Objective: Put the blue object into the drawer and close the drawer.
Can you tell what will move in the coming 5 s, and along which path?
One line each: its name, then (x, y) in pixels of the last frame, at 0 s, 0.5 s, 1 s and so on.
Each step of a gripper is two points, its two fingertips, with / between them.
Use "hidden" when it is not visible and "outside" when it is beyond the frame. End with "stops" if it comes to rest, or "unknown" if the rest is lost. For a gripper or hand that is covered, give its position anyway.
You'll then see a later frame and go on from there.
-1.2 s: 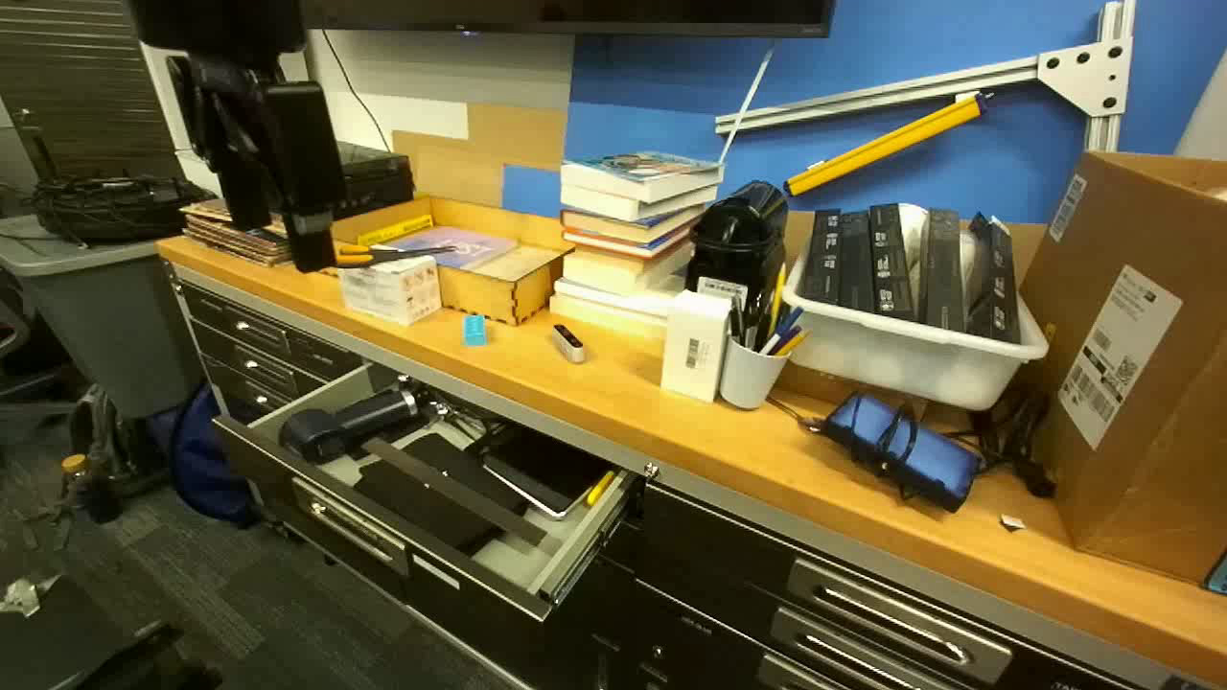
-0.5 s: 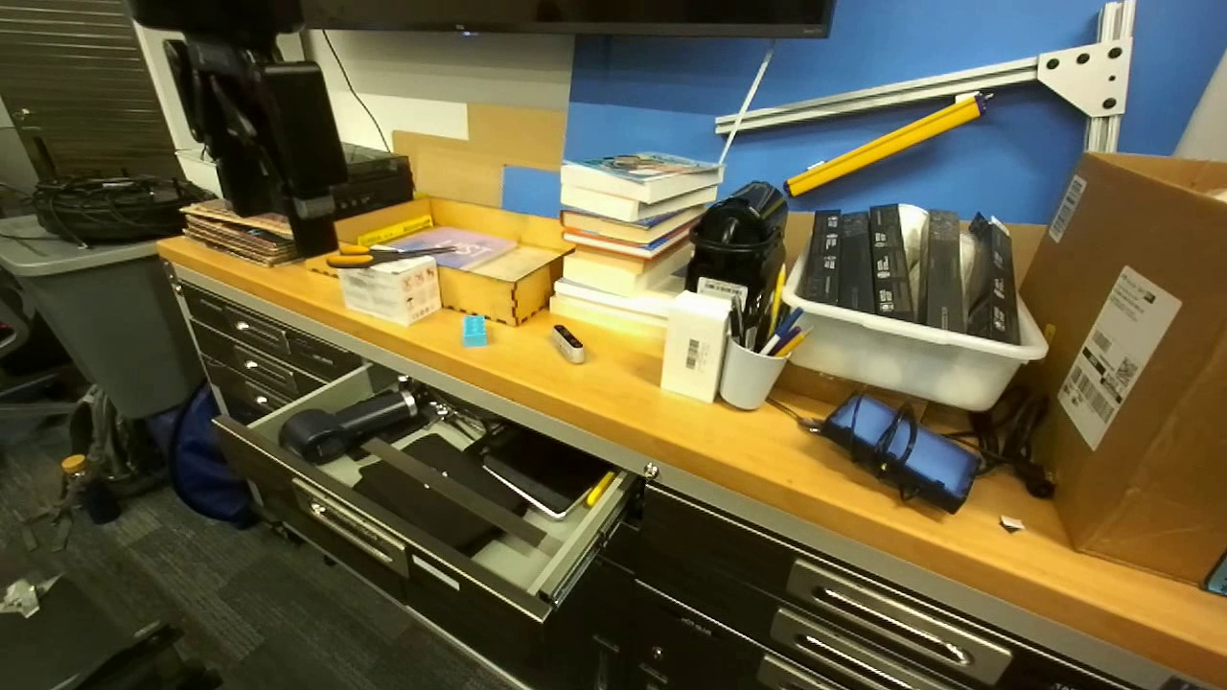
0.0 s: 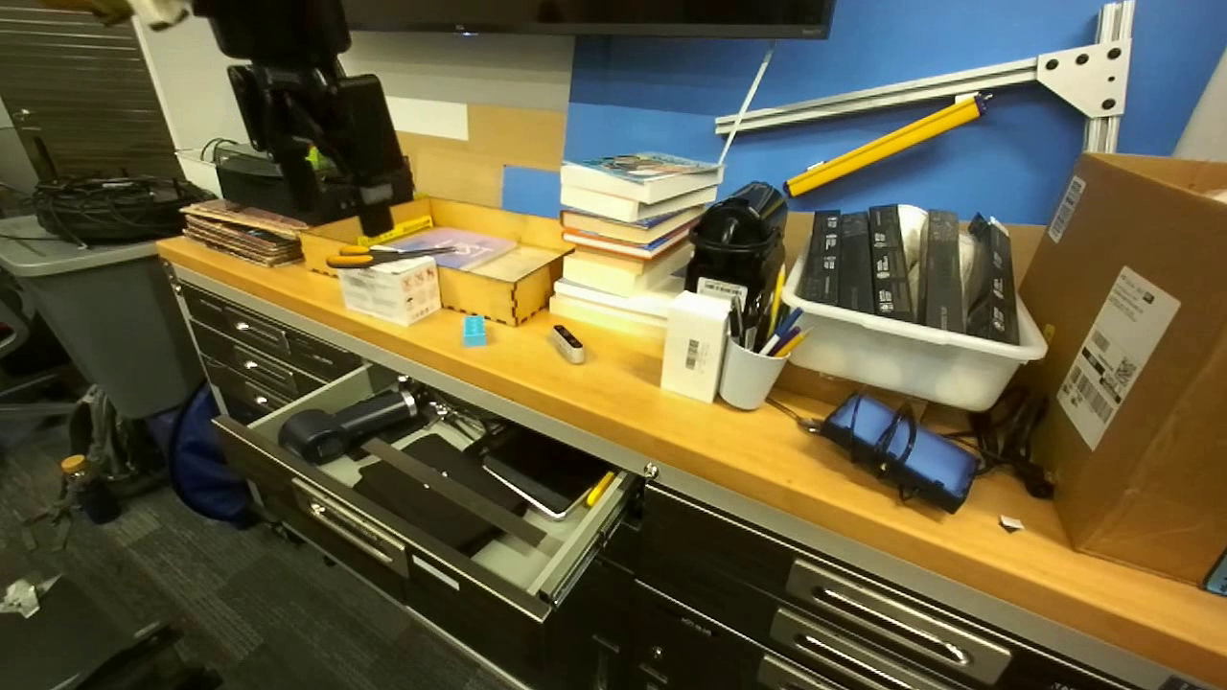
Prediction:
blue toy brick: (473, 332) (473, 332) (473, 332) (473, 332) (473, 332) (466, 333) (465, 332) (430, 381) (416, 441) (416, 482) (416, 489)
gripper: (382, 232)/(317, 212) (444, 242)/(385, 237) (473, 307)/(425, 305) (481, 330)/(437, 326) (500, 328)/(459, 324) (483, 337)/(458, 333) (488, 335)/(471, 331) (451, 384)/(434, 378) (435, 449)/(421, 443) (432, 466)/(408, 453) (443, 408)/(405, 385)

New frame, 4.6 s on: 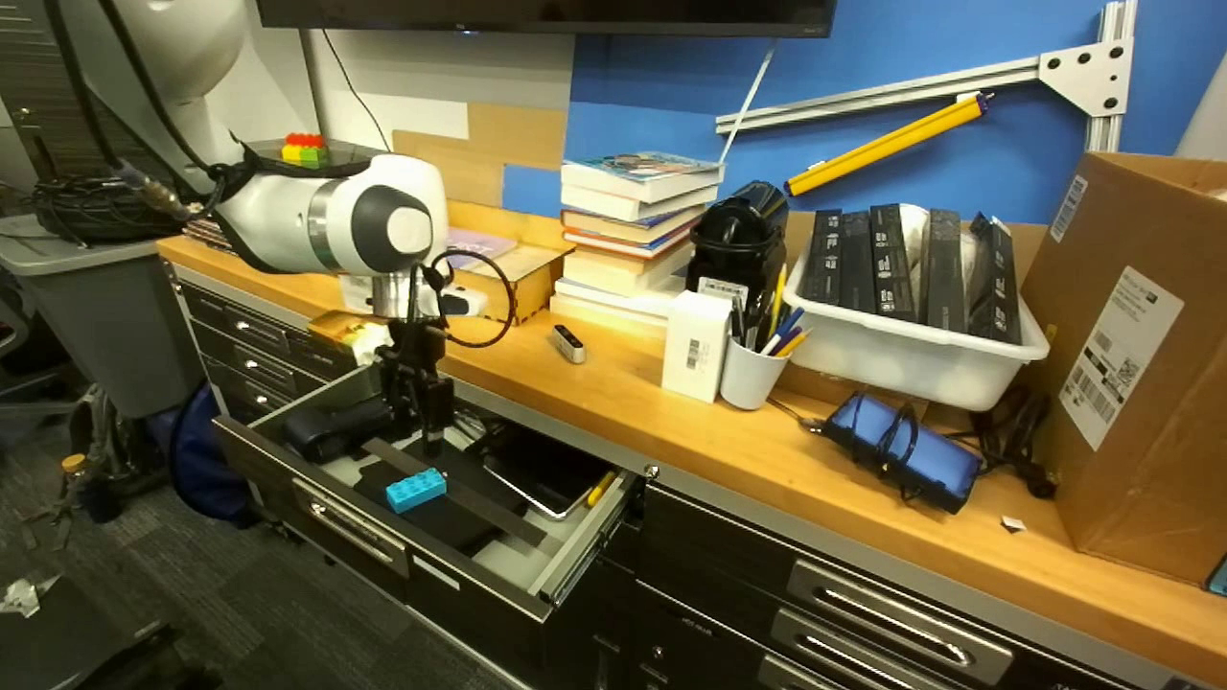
blue toy brick: (416, 489) (416, 489) (416, 489) (416, 489) (417, 488) (425, 481) (462, 451) (483, 433) hidden hidden hidden
black drawer with silver handle: (433, 483) (433, 483) (433, 483) (433, 483) (434, 483) (442, 476) (475, 454) (496, 441) (508, 434) stops
gripper: (433, 457)/(405, 441) (444, 406)/(404, 380) (430, 443)/(386, 407) (420, 494)/(377, 455) (407, 567)/(364, 523) (412, 594)/(384, 564) (434, 517)/(430, 514) (452, 478)/(449, 474) (468, 459)/(465, 456) stops

